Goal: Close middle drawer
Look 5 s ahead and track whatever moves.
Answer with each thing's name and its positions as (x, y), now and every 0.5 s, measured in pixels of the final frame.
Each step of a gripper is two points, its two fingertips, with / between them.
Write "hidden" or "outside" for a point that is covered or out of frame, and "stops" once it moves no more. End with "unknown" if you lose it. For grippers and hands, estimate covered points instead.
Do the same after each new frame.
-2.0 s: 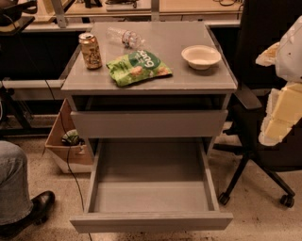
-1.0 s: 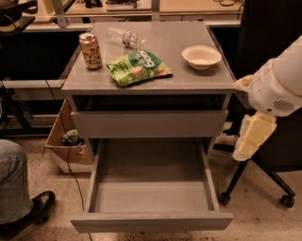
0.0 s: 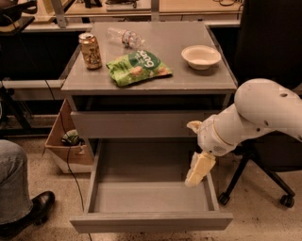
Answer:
gray drawer: (151, 187) (151, 187) (151, 187) (151, 187) (151, 187) (151, 187) (151, 187) (151, 186) (151, 183) (151, 170) (150, 163)
robot gripper: (187, 125)/(189, 185) (180, 132)/(180, 190) (172, 140)/(170, 195) (166, 148)/(162, 201) (160, 158)/(157, 209) (153, 168)/(151, 218) (150, 177)/(148, 226) (147, 180)/(146, 225) (140, 185)/(141, 217) (136, 179)/(136, 190) (133, 173)/(133, 177)

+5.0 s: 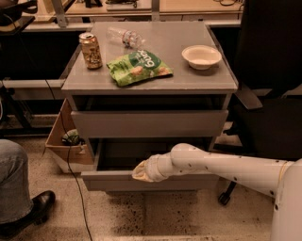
gray drawer: (150, 163) (150, 163) (150, 162) (150, 162) (150, 162) (150, 162) (150, 162) (150, 162) (150, 162) (150, 166) (151, 169)
robot gripper: (133, 173)/(133, 177) (132, 171)/(132, 174) (132, 170)/(133, 174) (134, 167)/(135, 179) (140, 153)/(139, 194) (145, 151)/(145, 198) (150, 152)/(149, 201) (151, 160)/(149, 194) (151, 168)/(149, 187) (151, 174)/(149, 187) (150, 180)/(150, 187)

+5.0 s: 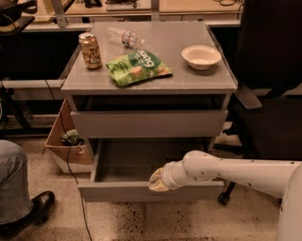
gray drawer: (151, 169) (150, 166) (150, 163) (150, 161) (150, 160) stops
robot gripper: (150, 180)/(150, 187) (147, 176)/(147, 182) (145, 172)/(145, 177) (142, 167)/(142, 173) (141, 158)/(140, 171) (143, 143)/(138, 172) (143, 138)/(138, 173) (141, 138)/(136, 173) (138, 144)/(135, 172) (135, 152)/(133, 170) (135, 160)/(134, 168)

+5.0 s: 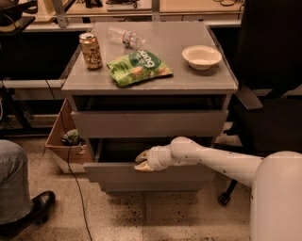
gray drawer: (150, 157) (150, 157) (150, 157) (150, 157) (150, 156) (150, 154) (150, 152) (150, 150) stops
robot gripper: (135, 160)/(134, 168) (141, 164)/(141, 168) (145, 169)/(145, 172) (147, 174)/(147, 177) (146, 173)/(146, 176) (143, 170)/(143, 173) (139, 166)/(139, 169) (134, 161)/(134, 164) (141, 162)/(141, 165) (161, 168)/(161, 170) (180, 169)/(180, 172)

